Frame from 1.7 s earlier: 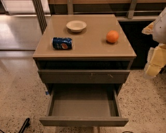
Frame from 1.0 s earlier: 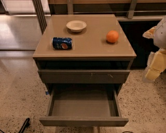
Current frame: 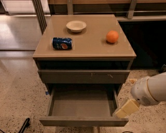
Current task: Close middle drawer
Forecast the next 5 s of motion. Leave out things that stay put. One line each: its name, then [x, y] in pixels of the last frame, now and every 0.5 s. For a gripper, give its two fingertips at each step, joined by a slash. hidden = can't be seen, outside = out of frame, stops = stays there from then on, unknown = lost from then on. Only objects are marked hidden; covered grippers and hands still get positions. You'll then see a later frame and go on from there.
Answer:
grey wooden drawer: [84, 105] [84, 105] [84, 105] [84, 105] [84, 105] [84, 105] [84, 105] [84, 105] [84, 103] [84, 102] [84, 100]
robot gripper with yellow fingers: [116, 117]/[129, 80] [113, 110]/[122, 89] [114, 105]/[118, 96] [114, 109]/[115, 107] [110, 127]/[110, 124] [106, 130]/[107, 128] [104, 126]/[105, 125] [104, 124]/[104, 122] [105, 122]/[106, 121] [104, 120]/[105, 119] [100, 117]/[101, 115]

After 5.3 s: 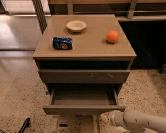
grey wooden drawer: [84, 98] [84, 95] [84, 92] [84, 92] [84, 90] [84, 89] [84, 88] stops
robot gripper with yellow fingers: [101, 116]/[101, 115] [98, 111]/[98, 110] [93, 104]/[94, 102] [94, 103]/[95, 101] [96, 101]/[96, 100] [98, 100]/[99, 98] [100, 97]/[101, 95] [100, 95]/[101, 94] [102, 96]/[102, 95] [103, 98]/[104, 97] [103, 100]/[104, 98]

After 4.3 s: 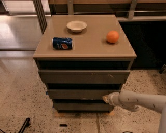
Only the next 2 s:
robot gripper with yellow fingers: [103, 98]/[103, 96] [103, 99]/[104, 98] [103, 101]/[104, 99] [102, 102]/[106, 100] [96, 105]/[111, 100]

